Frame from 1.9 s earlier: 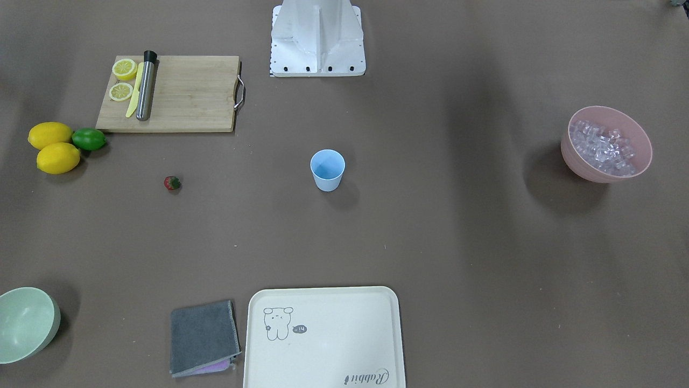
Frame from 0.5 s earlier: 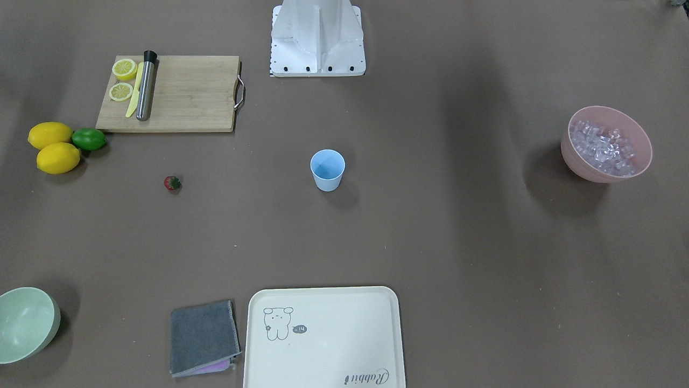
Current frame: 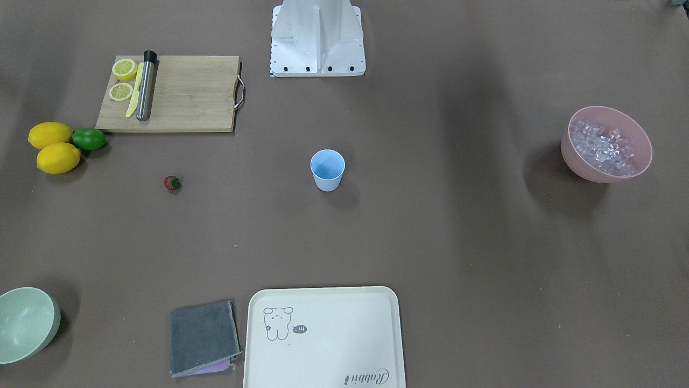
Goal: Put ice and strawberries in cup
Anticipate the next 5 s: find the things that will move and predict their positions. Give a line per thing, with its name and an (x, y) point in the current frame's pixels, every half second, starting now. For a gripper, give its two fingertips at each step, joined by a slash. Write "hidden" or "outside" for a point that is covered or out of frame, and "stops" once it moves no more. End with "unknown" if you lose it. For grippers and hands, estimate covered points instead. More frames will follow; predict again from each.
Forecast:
robot's left gripper: outside outside outside/(658, 121) (671, 131)/(635, 128) (648, 139)/(616, 136) (635, 139)/(608, 135) (627, 139)/(600, 134) (622, 139)/(598, 135) (621, 140)/(594, 135) (617, 141)/(591, 136) (615, 141)/(589, 136)

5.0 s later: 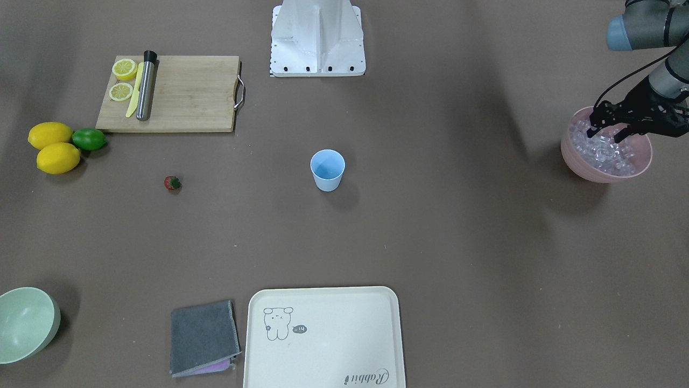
robot's left gripper: (615, 141)/(589, 136) (615, 141)/(590, 137) (612, 142)/(592, 138) (610, 142)/(593, 140) (610, 140)/(593, 137) (609, 131)/(601, 129) (610, 135)/(610, 135) (628, 143)/(610, 140) (611, 146)/(590, 141) (598, 149)/(578, 142) (598, 149)/(576, 140)

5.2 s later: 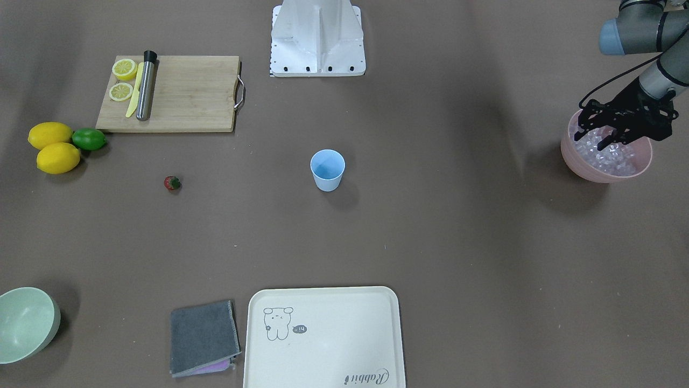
clear ice cube: (585, 144) (585, 144) (585, 144) (585, 144) (585, 144) (583, 141) (582, 138) (576, 136) (530, 142) (475, 146) (400, 146)
robot's left gripper: (597, 148)/(576, 139) (596, 144)/(575, 135) (596, 145)/(575, 135) (598, 147)/(577, 136) (596, 147)/(577, 137) (593, 145)/(580, 139) (586, 140)/(577, 135) (589, 134)/(581, 129) (569, 138)/(560, 133) (471, 146)/(461, 143) (376, 142)/(366, 140)

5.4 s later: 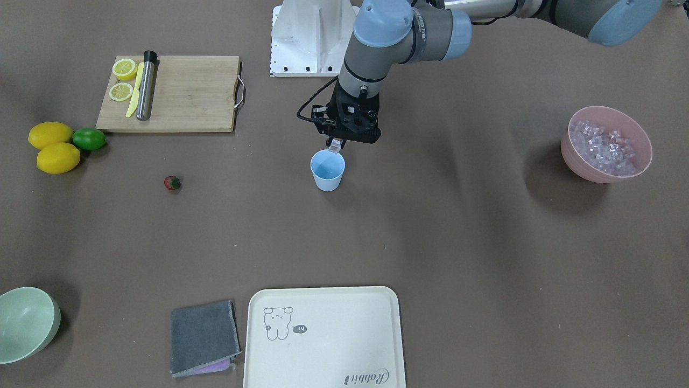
robot's left gripper: (341, 147)/(331, 145) (339, 152)/(321, 149) (385, 162)/(350, 157) (474, 160)/(440, 153) (583, 140)/(548, 135) (614, 134)/(582, 133) (620, 135)/(593, 136) (619, 142)/(596, 143) (616, 143)/(594, 144) (612, 143)/(593, 144) (607, 143)/(588, 143)
robot's right gripper: outside outside outside outside outside (6, 105)/outside stops

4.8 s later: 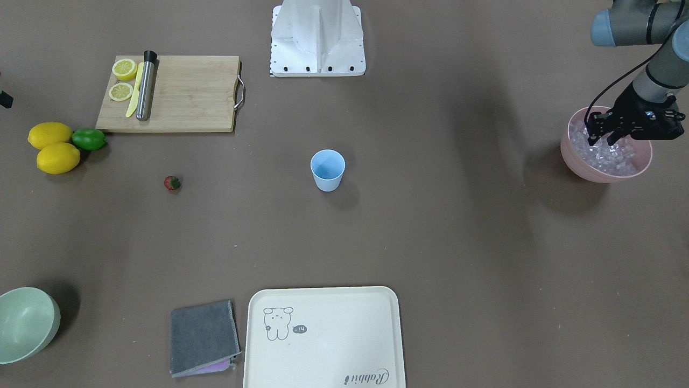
clear ice cube: (600, 145) (599, 144) (603, 141) (608, 137) (593, 143) (498, 155) (427, 156) (355, 157) (329, 167) (327, 172) (327, 172)
robot's left gripper: (609, 143)/(590, 143) (606, 143)/(588, 143) (599, 144)/(589, 144) (612, 136)/(603, 135) (610, 142)/(600, 141) (499, 154)/(489, 153) (393, 147)/(383, 147) (344, 154)/(334, 154) (345, 156)/(317, 156) (405, 161)/(365, 159) (495, 168)/(454, 165)
robot's right gripper: (8, 105)/outside (8, 105)/outside (9, 104)/outside (10, 102)/outside (13, 102)/outside (21, 103)/outside stops

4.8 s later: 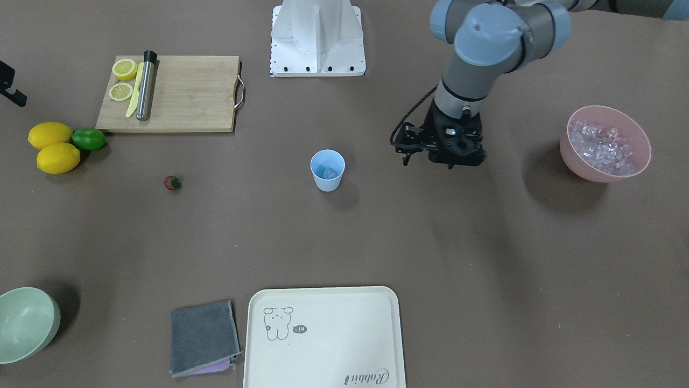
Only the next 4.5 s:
robot's left gripper: (448, 167)/(408, 163) (547, 162)/(506, 157) (607, 140)/(569, 134) (619, 134)/(587, 128) (617, 136)/(591, 132) (615, 137)/(591, 134) (611, 136)/(588, 134) (610, 136)/(588, 134) (607, 137)/(586, 135) (601, 137)/(582, 136)
robot's right gripper: (22, 104)/outside (22, 104)/outside (26, 107)/outside (30, 111)/outside (34, 111)/outside stops

